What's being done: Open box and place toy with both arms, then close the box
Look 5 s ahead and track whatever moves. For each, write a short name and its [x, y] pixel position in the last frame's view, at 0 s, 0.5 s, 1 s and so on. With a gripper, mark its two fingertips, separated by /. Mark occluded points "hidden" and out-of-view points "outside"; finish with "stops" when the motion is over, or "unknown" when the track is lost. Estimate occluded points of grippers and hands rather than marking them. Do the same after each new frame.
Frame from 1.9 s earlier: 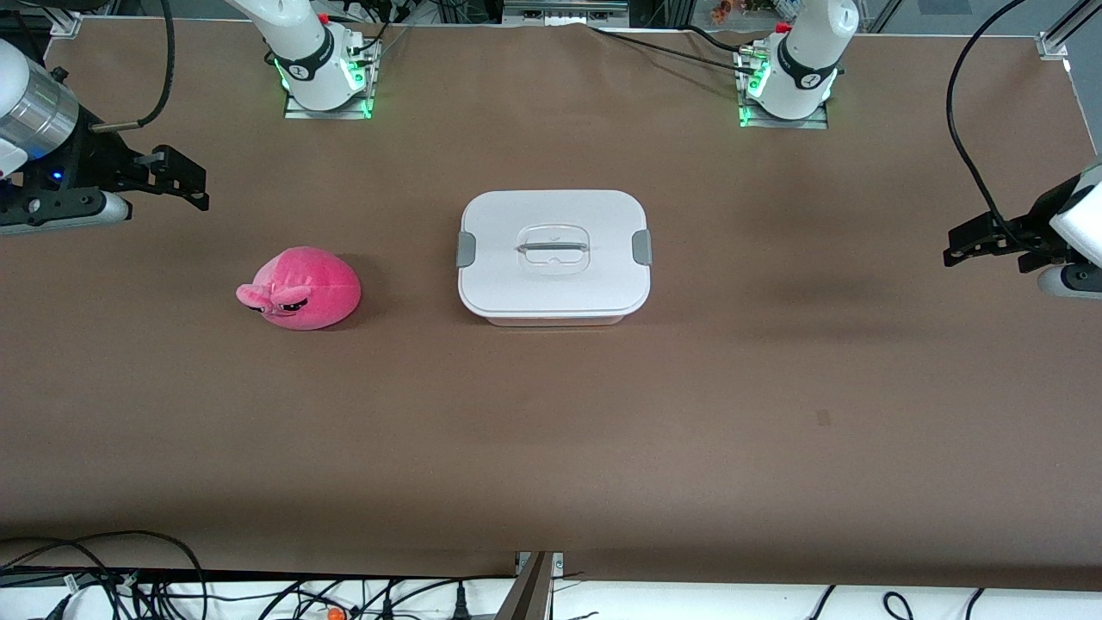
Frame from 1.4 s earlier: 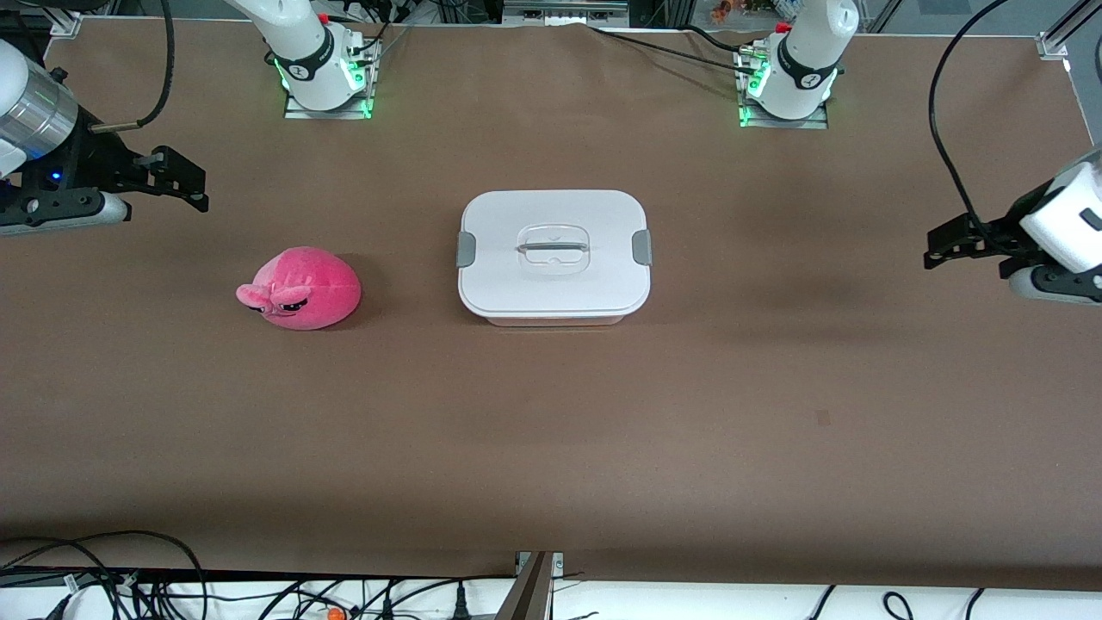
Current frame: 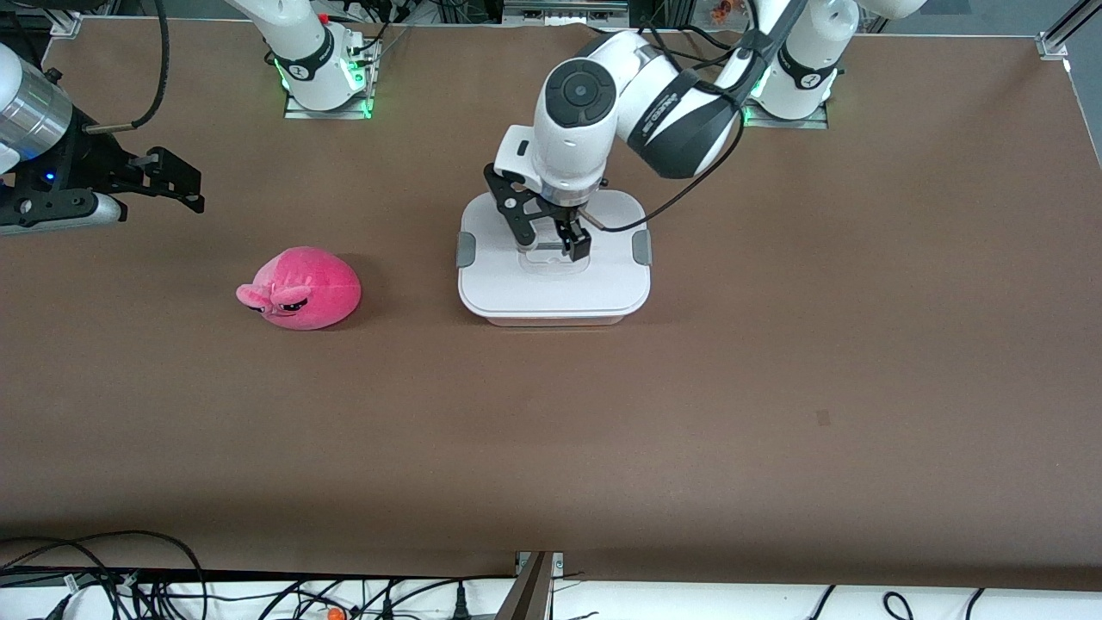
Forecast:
white box lid: [554, 253] [554, 253] [554, 253] [554, 253] [554, 253] [559, 247] [582, 243] [709, 279] [828, 298] [878, 298] [916, 298]
pink plush toy: [303, 288] [303, 288] [303, 288] [303, 288] [303, 288] [303, 288] [303, 288] [303, 289] [308, 290] [335, 271] [369, 257]
robot's left gripper: [544, 205]/[568, 251] [549, 216]/[556, 264] [551, 217]/[555, 264] [553, 231]/[556, 259] [556, 245]/[556, 248] [556, 244]/[556, 248] [579, 228]/[580, 231] [709, 261]/[710, 265] [844, 293]/[846, 298] [916, 291]/[918, 295] [931, 292]/[932, 297]
robot's right gripper: [127, 214]/[198, 207] [108, 223]/[180, 218] [120, 233]/[190, 229] [135, 243]/[200, 241] [167, 269]/[224, 268] [234, 276]/[286, 272] [250, 273]/[299, 269] [269, 284]/[300, 282] [283, 287]/[287, 287] [299, 280]/[302, 279] [345, 244]/[348, 241]

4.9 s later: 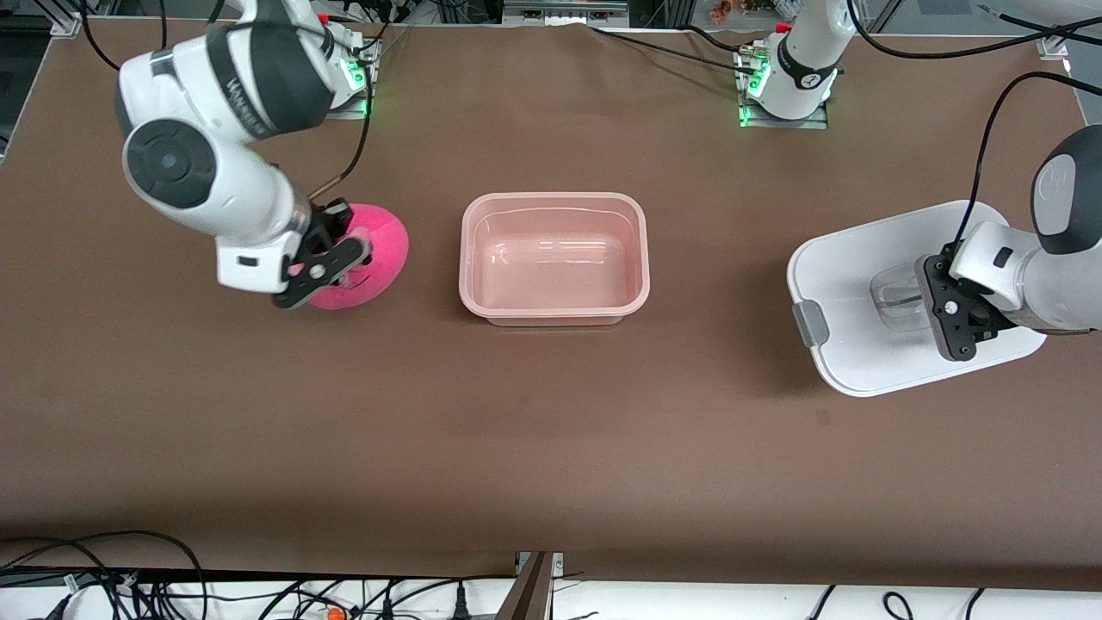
white box lid: [916, 298] [918, 298] [918, 298] [920, 298] [924, 298] [930, 298] [931, 298] [848, 296] [683, 281] [579, 261] [552, 253]
pink plush toy: [355, 257] [417, 260] [484, 245] [502, 252] [521, 261] [541, 269] [553, 269] [566, 269] [567, 269] hidden hidden
robot's left gripper: [931, 292]/[932, 297] [932, 292]/[934, 297] [933, 292]/[934, 296] [934, 292]/[936, 296] [937, 293]/[938, 297] [947, 293]/[948, 297] [949, 293]/[950, 298] [886, 295]/[886, 299] [682, 275]/[682, 279] [579, 253]/[579, 257] [554, 242]/[554, 246]
robot's right gripper: [328, 249]/[331, 247] [421, 235]/[423, 231] [489, 223]/[489, 219] [506, 231]/[506, 227] [529, 255]/[530, 252] [554, 282]/[559, 264] [539, 299]/[560, 260] [352, 271]/[406, 233] [184, 240]/[250, 226] [135, 208]/[200, 197] [132, 205]/[198, 195]

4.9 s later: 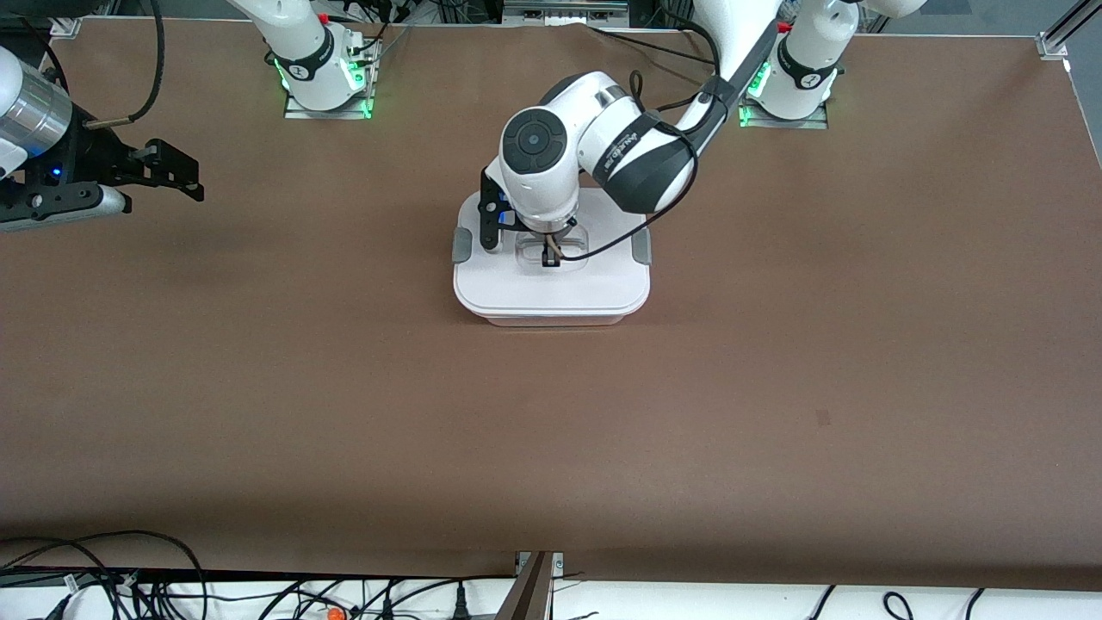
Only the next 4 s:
robot's left gripper: [554, 242]/[554, 245] [559, 248]/[559, 252] [558, 247]/[559, 250] [556, 243]/[556, 246] [567, 244]/[568, 269] [664, 278]/[686, 332] [806, 315]/[855, 369] [891, 326]/[960, 367] [944, 318]/[1013, 341]
robot's right gripper: [132, 206]/[198, 196] [110, 204]/[180, 196] [99, 201]/[171, 192] stops

